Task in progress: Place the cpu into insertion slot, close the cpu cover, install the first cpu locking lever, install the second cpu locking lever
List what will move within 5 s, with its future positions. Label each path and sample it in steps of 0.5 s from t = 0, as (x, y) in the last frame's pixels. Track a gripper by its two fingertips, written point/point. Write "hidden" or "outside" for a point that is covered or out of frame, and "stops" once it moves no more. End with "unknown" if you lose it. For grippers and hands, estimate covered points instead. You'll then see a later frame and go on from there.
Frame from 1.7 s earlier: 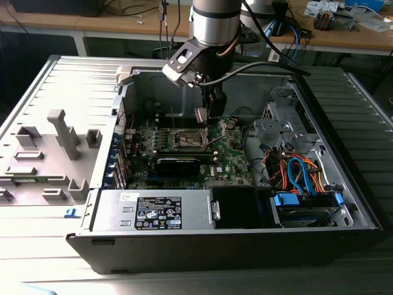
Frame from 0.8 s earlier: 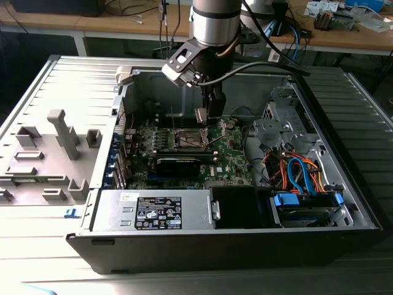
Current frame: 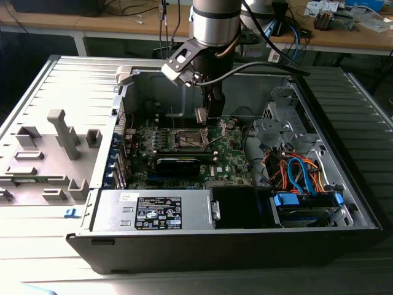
gripper: (211, 123)/(208, 110) (211, 124)/(208, 110) (210, 125)/(208, 111) (210, 128)/(208, 114) (209, 131)/(207, 118) stops

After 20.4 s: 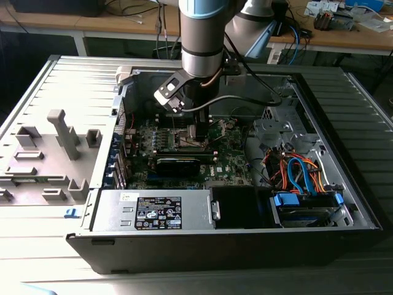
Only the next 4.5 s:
gripper: (201, 139)/(199, 127) (200, 141)/(199, 128) (200, 142)/(199, 129) (200, 143)/(199, 130) (199, 144)/(198, 131) (199, 144)/(198, 131) (199, 144)/(198, 131) (198, 142)/(197, 130) (196, 142)/(195, 130) (193, 143)/(192, 131)

